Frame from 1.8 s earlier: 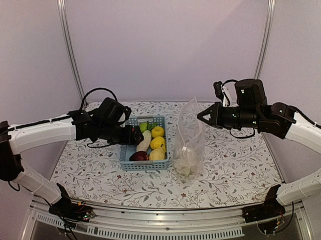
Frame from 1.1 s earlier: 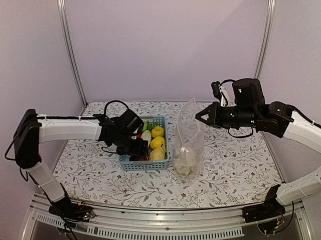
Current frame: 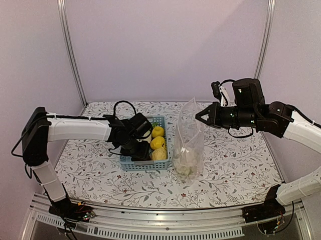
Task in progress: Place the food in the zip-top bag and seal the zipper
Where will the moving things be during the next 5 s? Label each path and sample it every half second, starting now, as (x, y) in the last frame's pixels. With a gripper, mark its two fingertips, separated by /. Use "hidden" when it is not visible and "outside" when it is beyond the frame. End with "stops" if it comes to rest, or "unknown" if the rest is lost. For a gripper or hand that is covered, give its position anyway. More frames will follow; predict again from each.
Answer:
dark red apple: (140, 157) (139, 152) (143, 144) (156, 158) (145, 229) hidden hidden hidden hidden hidden hidden
white radish with green leaves: (145, 140) (145, 140) (145, 140) (145, 140) (145, 140) (145, 140) (145, 140) (145, 140) (145, 140) (144, 137) (140, 116)
robot's left gripper: (135, 154)/(147, 156) (133, 144)/(144, 145) (135, 136)/(146, 137) (148, 103)/(157, 103) (149, 130)/(163, 132) (125, 150)/(141, 152) (127, 142)/(142, 142) (133, 144)/(147, 145) (135, 145)/(148, 146) (137, 145)/(146, 146) (131, 125)/(141, 125)
robot's right gripper: (197, 116)/(197, 116) (197, 116)/(197, 116) (195, 118)/(195, 118) (189, 118)/(189, 118) (189, 118)/(189, 118) (190, 118)/(190, 118) (190, 118)/(190, 118) (191, 119)/(191, 119) stops

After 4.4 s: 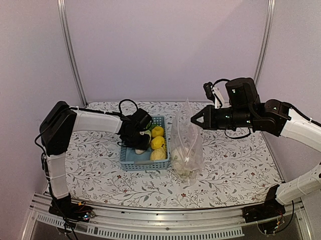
white radish with green leaves: (144, 140) (138, 118) (154, 99) (181, 95) (188, 105) (185, 114) (185, 118) (188, 138) (191, 158) stops
red tomato: hidden (136, 138) (141, 139) stops
robot's left gripper: (137, 145)/(146, 147) (132, 128)/(141, 128) (149, 111)/(158, 112) (182, 103)/(189, 103) (185, 116)/(193, 118) (174, 120)/(188, 125) (167, 118)/(183, 123) (158, 117)/(170, 117) (161, 127)/(173, 126) (130, 127)/(146, 124) (129, 138)/(146, 138)
robot's right gripper: (192, 120)/(192, 120) (193, 119)/(193, 119) (193, 118)/(193, 118) (192, 118)/(192, 118) (194, 117)/(194, 117) (195, 116)/(195, 116) stops

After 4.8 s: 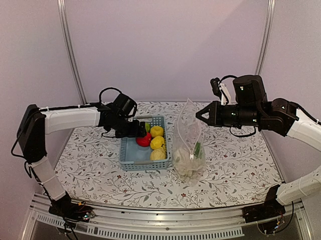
red tomato: (143, 139) (142, 139) (142, 139) (140, 135) (132, 124) (146, 111) (173, 111) (189, 116) (185, 125) (184, 131) (186, 133)
robot's left gripper: (128, 134)/(145, 134) (131, 139)/(148, 139) (135, 141)/(148, 141) (133, 138)/(145, 138) (126, 127)/(138, 125) (140, 116)/(151, 116) (176, 106)/(184, 108) (187, 115)/(198, 120) (176, 126)/(188, 131) (175, 124)/(191, 130) (174, 122)/(193, 130)

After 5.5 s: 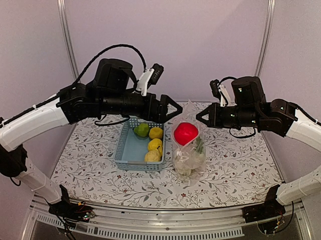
clear zip-top bag: (189, 145) (189, 145) (189, 145) (189, 145) (189, 144) (185, 140) stops
white radish with green leaves: (193, 157) (193, 157) (193, 157) (193, 157) (193, 157) (188, 159) (185, 161) stops
red tomato: (186, 134) (186, 134) (186, 134) (186, 134) (186, 134) (183, 141) (182, 146) (185, 147) (187, 148) stops
white cauliflower: (184, 162) (184, 162) (184, 162) (184, 162) (184, 162) (178, 161) (174, 160) stops
robot's left gripper: (163, 106)/(181, 110) (158, 127)/(167, 126) (165, 131)/(172, 130) (170, 132)/(174, 131) (174, 129)/(174, 129) (171, 115)/(171, 115) (169, 115)/(170, 115) (138, 118)/(154, 115) (142, 149)/(157, 148) (142, 156)/(158, 156) (144, 156)/(157, 157)

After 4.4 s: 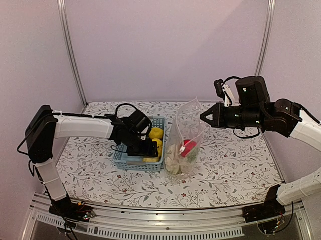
pale yellow wrinkled pear: (151, 157) (148, 153) (146, 150) (157, 134) (171, 113) (182, 113) (176, 124) (179, 156) (177, 159) stops
white cauliflower: (174, 160) (174, 160) (174, 160) (175, 162) (177, 163) (178, 164) stops
robot's left gripper: (142, 155)/(157, 155) (144, 156)/(157, 157) (140, 145)/(153, 146) (148, 129)/(159, 131) (168, 102)/(174, 108) (178, 109)/(189, 113) (171, 119)/(183, 123) (168, 120)/(184, 127) (165, 117)/(182, 125) (140, 99)/(157, 99) (133, 127)/(151, 124)
robot's right gripper: (201, 117)/(201, 117) (201, 117)/(201, 117) (201, 117)/(201, 117) (198, 117)/(198, 117) (195, 118)/(195, 118) stops

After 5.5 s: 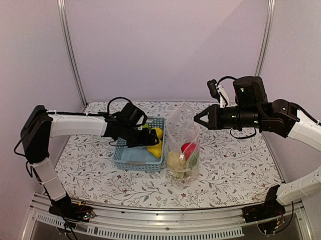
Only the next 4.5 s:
bright yellow tapered fruit: (155, 148) (155, 148) (154, 147) (153, 146) (151, 138) (147, 118) (168, 106) (185, 115) (180, 125) (182, 139)
robot's left gripper: (142, 144)/(158, 142) (145, 146)/(161, 145) (146, 145)/(160, 145) (146, 146)/(158, 146) (141, 137)/(153, 136) (140, 118)/(151, 118) (166, 103)/(174, 107) (177, 112)/(190, 118) (167, 114)/(184, 122) (165, 112)/(185, 122)

